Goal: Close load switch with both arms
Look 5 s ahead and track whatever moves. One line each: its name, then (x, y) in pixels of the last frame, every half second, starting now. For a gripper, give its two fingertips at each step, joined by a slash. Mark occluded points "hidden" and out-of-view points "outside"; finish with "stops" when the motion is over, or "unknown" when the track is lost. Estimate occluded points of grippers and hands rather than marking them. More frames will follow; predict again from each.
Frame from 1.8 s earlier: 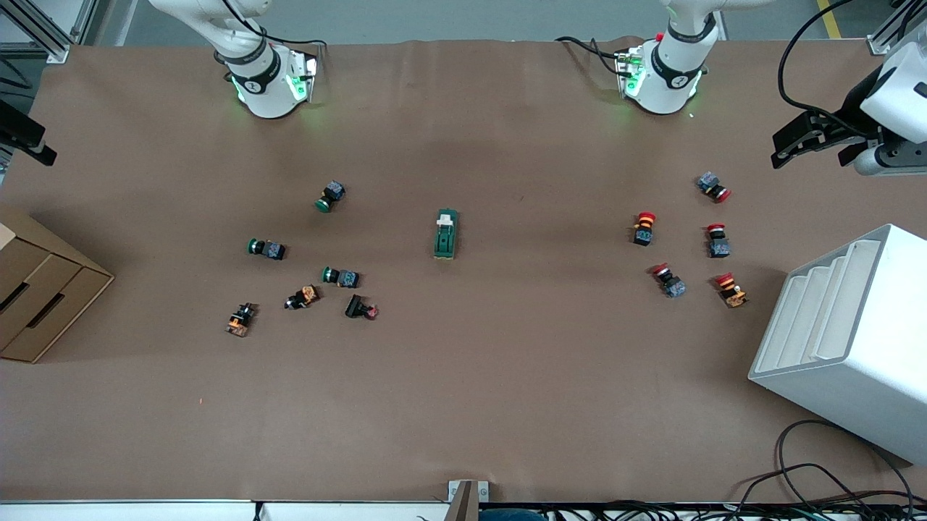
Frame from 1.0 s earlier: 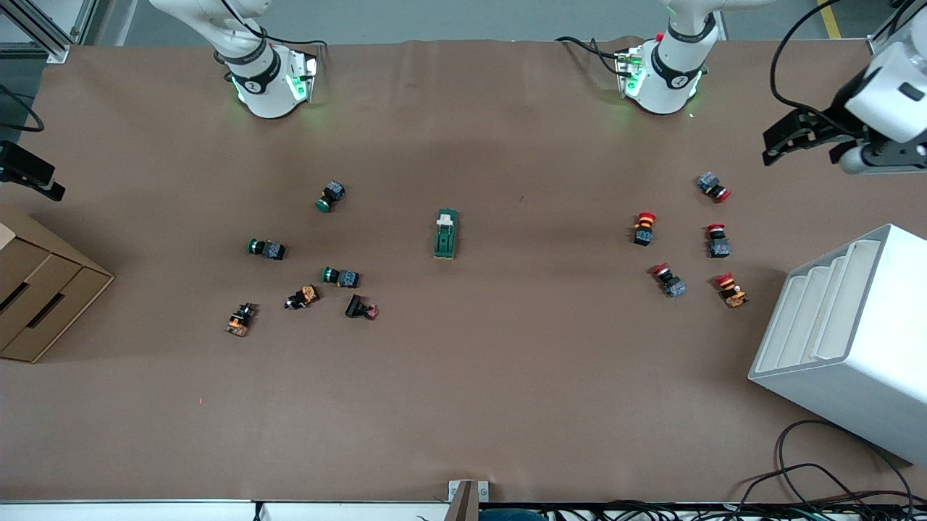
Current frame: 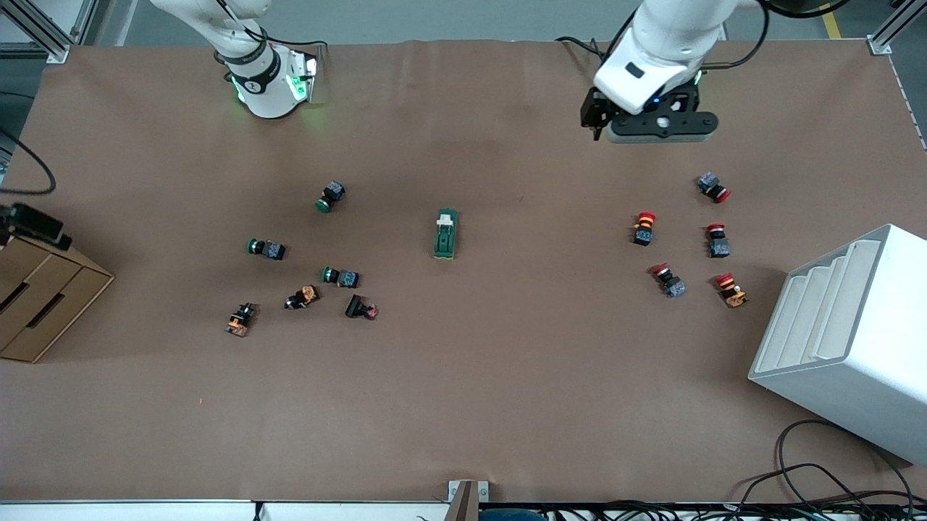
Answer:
robot's left gripper: (597, 136)/(654, 134) (542, 134)/(595, 130) (494, 134)/(543, 130) (459, 139)/(504, 132) (441, 151)/(481, 140) (433, 169)/(469, 159) (430, 184)/(465, 178) (434, 200)/(469, 197) (435, 207)/(469, 206) stops
robot's right gripper: (8, 242)/(66, 246) (32, 265)/(81, 277) (155, 249)/(183, 285) (246, 238)/(267, 276) (302, 244)/(316, 280) (325, 248)/(339, 284) (342, 248)/(354, 284) (385, 236)/(399, 270) (408, 228)/(421, 261) (424, 222)/(438, 253) (434, 213)/(452, 241)

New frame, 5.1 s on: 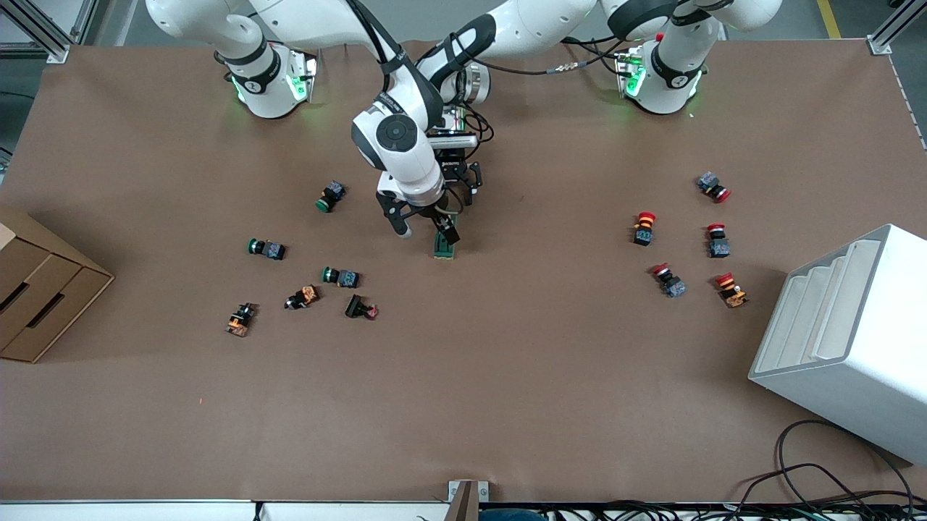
white load switch lever: (445, 220) (445, 220) (445, 220) hidden hidden hidden hidden (443, 252) stops
robot's right gripper: (435, 214)/(452, 241) (436, 217)/(454, 243) (440, 218)/(458, 243) (442, 219)/(460, 244) (440, 234)/(456, 261) (438, 246)/(452, 274) (441, 253)/(455, 281) (439, 259)/(453, 288) (389, 278)/(410, 310) (249, 269)/(286, 293) (139, 252)/(185, 257)

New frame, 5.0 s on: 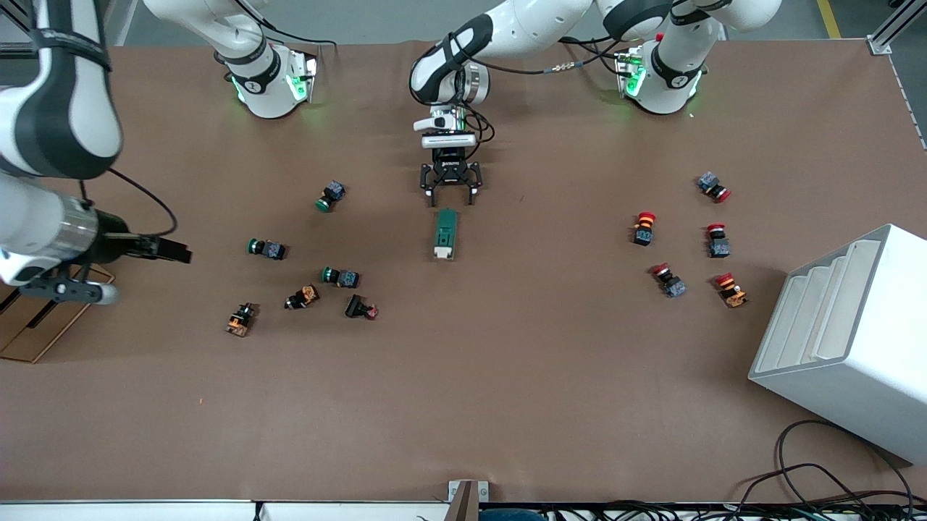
robot's left gripper: (435, 207)/(470, 205) (435, 208)/(469, 202) (426, 203)/(460, 192) (420, 195)/(454, 182) (439, 177)/(477, 162) (491, 166)/(537, 146) (595, 162)/(646, 133) (689, 178)/(746, 147) (753, 166)/(808, 140) (776, 162)/(838, 152) (755, 143)/(817, 140)
robot's right gripper: (142, 252)/(187, 257) (27, 234)/(76, 237) (2, 223)/(63, 225) outside/(52, 221) (13, 211)/(73, 212) (15, 205)/(72, 205) (33, 192)/(92, 190) (59, 193)/(117, 192) (37, 183)/(97, 184) (43, 184)/(100, 185) (32, 178)/(91, 179)

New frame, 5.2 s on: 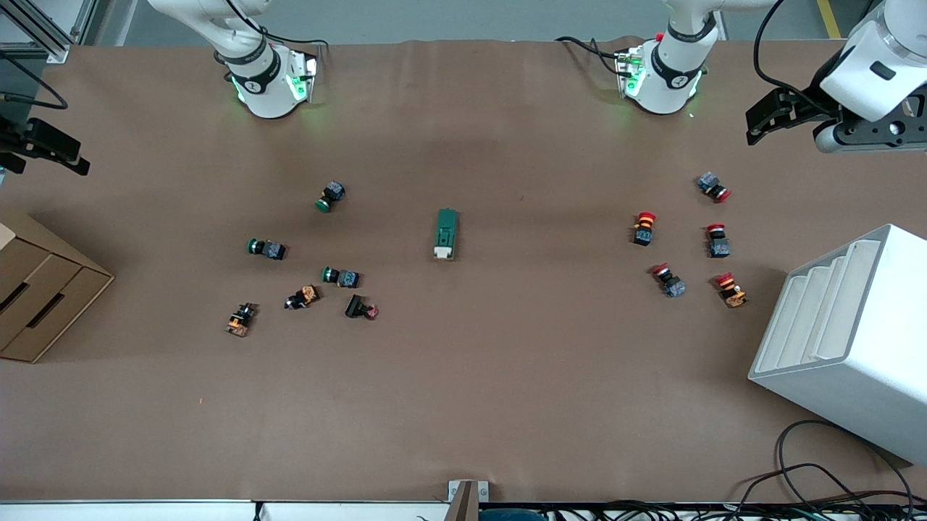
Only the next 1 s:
robot's left gripper: (752, 140)/(814, 137) (756, 147)/(818, 146) (767, 159)/(830, 157)

